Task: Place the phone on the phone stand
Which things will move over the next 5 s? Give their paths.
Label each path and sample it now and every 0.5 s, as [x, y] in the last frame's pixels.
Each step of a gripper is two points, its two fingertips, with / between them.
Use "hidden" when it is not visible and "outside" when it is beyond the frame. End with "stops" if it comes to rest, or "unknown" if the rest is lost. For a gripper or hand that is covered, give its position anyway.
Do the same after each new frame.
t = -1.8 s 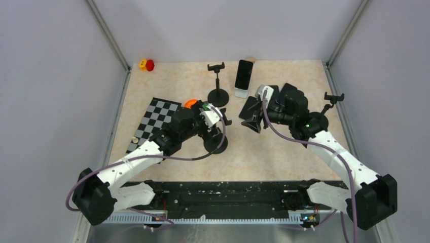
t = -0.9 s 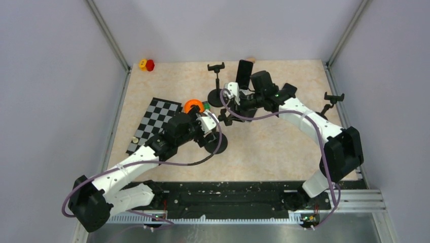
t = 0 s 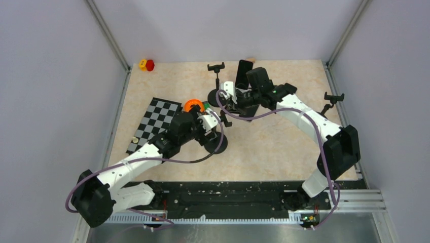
left gripper: [213, 140]/[218, 134] [216, 135]/[221, 129] [218, 129]/[224, 123] [213, 128]/[220, 119] [207, 127]/[216, 115] [198, 123]/[207, 108] [194, 120]/[199, 102] [194, 120]/[198, 101] [196, 122]/[200, 103] stops
right gripper: [224, 113]/[224, 106] [230, 117]/[231, 113] [233, 123]/[232, 117] [234, 127]/[235, 117] [234, 132]/[238, 116] [250, 118]/[253, 104] [265, 112]/[258, 100] [274, 106]/[263, 98] [283, 105]/[271, 100] [287, 104]/[275, 99] [290, 102]/[278, 98]

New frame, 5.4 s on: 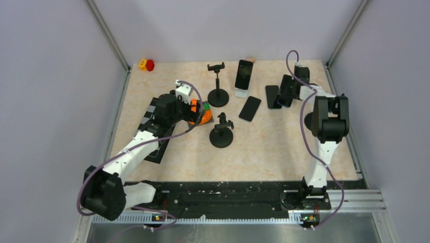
black phone with blue edge: [286, 95] [287, 95] [290, 103] [284, 112] [276, 124] [271, 129] [265, 121] [258, 109] [253, 98] stops
left gripper: [197, 123]/[202, 104] [197, 123]/[202, 104] [198, 123]/[202, 105] [198, 123]/[202, 105] [198, 123]/[202, 105] [198, 123]/[202, 105] [203, 114]/[210, 100] [225, 101]/[225, 86] [246, 92]/[240, 77] [251, 96]/[247, 84] [249, 96]/[247, 89]
right gripper: [291, 101]/[279, 97] [293, 101]/[279, 99] [296, 106]/[281, 105] [291, 113]/[276, 113] [282, 121]/[268, 125] [277, 125]/[263, 131] [271, 117]/[258, 124] [265, 110]/[252, 115] [260, 104]/[248, 108] stops

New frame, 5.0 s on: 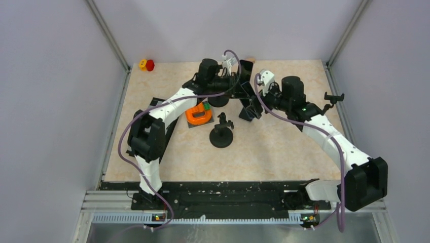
black phone with blue edge: [251, 99] [243, 97] [240, 99] [236, 98] [235, 97] [234, 98] [231, 100] [225, 105] [218, 110] [215, 114] [220, 117]
left gripper: [249, 96]/[247, 89] [241, 95]/[240, 88] [238, 99]/[237, 94] [237, 101]/[236, 96] [237, 97]/[236, 92] [238, 96]/[236, 92] [235, 98]/[234, 94] [229, 104]/[228, 100] [222, 109]/[221, 105] [219, 114]/[218, 110] [225, 117]/[224, 113]
right gripper: [258, 107]/[246, 111] [257, 118]/[248, 109] [244, 111]/[244, 106] [237, 108]/[239, 104] [235, 106]/[237, 103] [234, 108]/[240, 98] [234, 112]/[242, 96] [233, 116]/[239, 104] [233, 121]/[235, 113] [232, 123]/[232, 118] [233, 121]/[232, 117]

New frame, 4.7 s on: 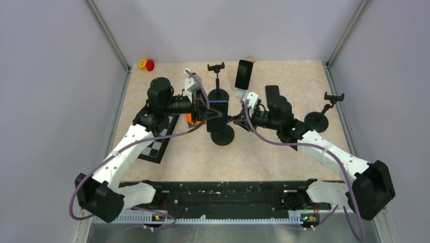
black phone with blue edge: [217, 116] [223, 117] [230, 121] [236, 123] [238, 126] [242, 130] [246, 130] [245, 130] [243, 126] [236, 124] [230, 121]
left gripper: [222, 116]/[221, 112] [227, 118]/[227, 114] [233, 122]/[233, 118] [238, 125]/[238, 120] [239, 128]/[240, 124] [241, 133]/[243, 128] [245, 131]/[247, 127] [244, 130]/[247, 126] [240, 128]/[242, 124] [235, 125]/[236, 121] [231, 122]/[229, 118]
right gripper: [232, 121]/[231, 117] [234, 121]/[234, 117] [237, 120]/[237, 116] [240, 120]/[239, 114] [240, 120]/[239, 114] [240, 121]/[238, 116] [243, 121]/[241, 115] [243, 121]/[241, 115] [243, 121]/[241, 115] [241, 119]/[240, 114] [239, 118]/[239, 113]

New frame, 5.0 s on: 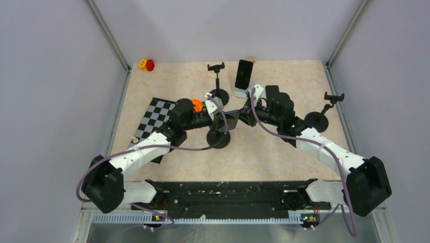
left gripper: [230, 122]/[228, 117] [229, 118]/[227, 114] [230, 117]/[226, 112] [230, 116]/[227, 112] [230, 117]/[227, 112] [231, 118]/[227, 114] [231, 119]/[228, 114] [231, 121]/[229, 117] [230, 125]/[228, 120] [227, 126]/[226, 121] [224, 129]/[220, 116]
right gripper: [239, 117]/[239, 113] [237, 115]/[236, 111] [236, 113]/[236, 109] [237, 113]/[236, 109] [237, 114]/[236, 110] [237, 116]/[237, 111] [235, 122]/[237, 114] [236, 125]/[239, 114] [237, 125]/[238, 110] [233, 125]/[233, 110] [230, 124]/[229, 109]

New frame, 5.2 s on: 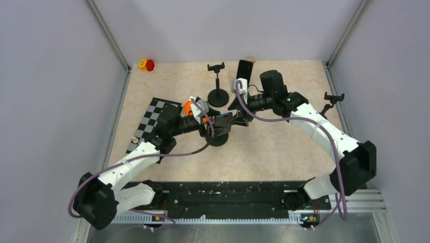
black phone with blue edge: [222, 124] [222, 124] [221, 122] [232, 111] [257, 94] [283, 76] [301, 66] stops
black round-base clamp phone stand: [218, 130] [219, 130] [220, 129] [231, 124] [253, 110] [279, 92] [296, 81] stops
left gripper: [224, 131]/[218, 114] [205, 147]/[212, 130] [203, 147]/[213, 134] [201, 145]/[215, 133] stops
right gripper: [229, 123]/[228, 109] [222, 124]/[220, 113] [220, 121]/[221, 112] [231, 111]/[232, 104] [254, 95]/[255, 88] [280, 78]/[280, 71] [298, 68]/[296, 61] [301, 67]/[299, 60] stops

